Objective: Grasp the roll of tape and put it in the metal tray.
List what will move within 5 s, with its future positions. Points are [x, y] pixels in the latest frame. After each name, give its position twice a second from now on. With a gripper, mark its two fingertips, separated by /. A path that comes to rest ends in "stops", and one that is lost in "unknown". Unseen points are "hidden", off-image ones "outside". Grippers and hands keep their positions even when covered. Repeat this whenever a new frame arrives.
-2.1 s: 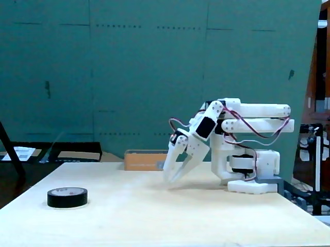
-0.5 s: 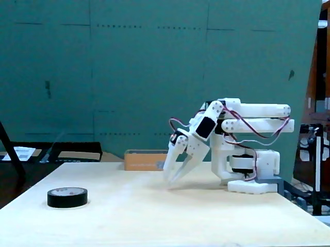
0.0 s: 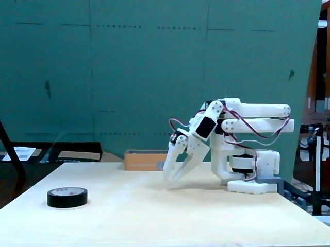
white robot gripper: [166, 181]/[170, 184] [166, 181]/[170, 184] [166, 181]/[170, 184] [166, 181]/[170, 184] [163, 167]/[167, 170] [158, 132]/[161, 136] [150, 105]/[152, 109] [126, 116]/[130, 120] [103, 172]/[110, 172] [87, 179]/[103, 181] [72, 186]/[97, 189]

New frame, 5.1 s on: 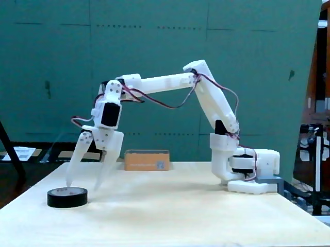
black tape roll: [68, 198] [68, 198] [69, 198] [72, 188] [78, 133] [100, 102] [139, 125] [155, 136] [151, 129] [150, 139] [149, 147]
white robot gripper: [69, 187]/[95, 191] [71, 193]/[93, 196] [76, 198]/[93, 201] [82, 191]/[92, 194] [85, 138]/[94, 143] [106, 107]/[113, 112] [144, 128]/[150, 131] [160, 138]/[164, 141] [156, 132]/[160, 136] [154, 142]/[158, 145] [147, 128]/[152, 132]

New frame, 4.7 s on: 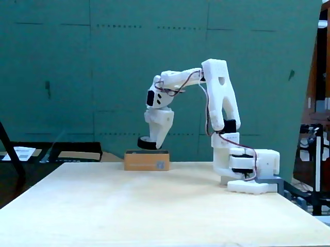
black tape roll: [149, 143] [150, 149] [150, 155] stops
white robot gripper: [154, 146]/[158, 149] [143, 116]/[148, 121] [131, 85]/[138, 93] [127, 14]/[128, 26] [179, 6]/[179, 19] [177, 71]/[180, 78] [160, 137]/[163, 141] [154, 164]/[158, 167] [154, 173]/[158, 176] [158, 175]/[161, 179] [161, 178]/[165, 181]

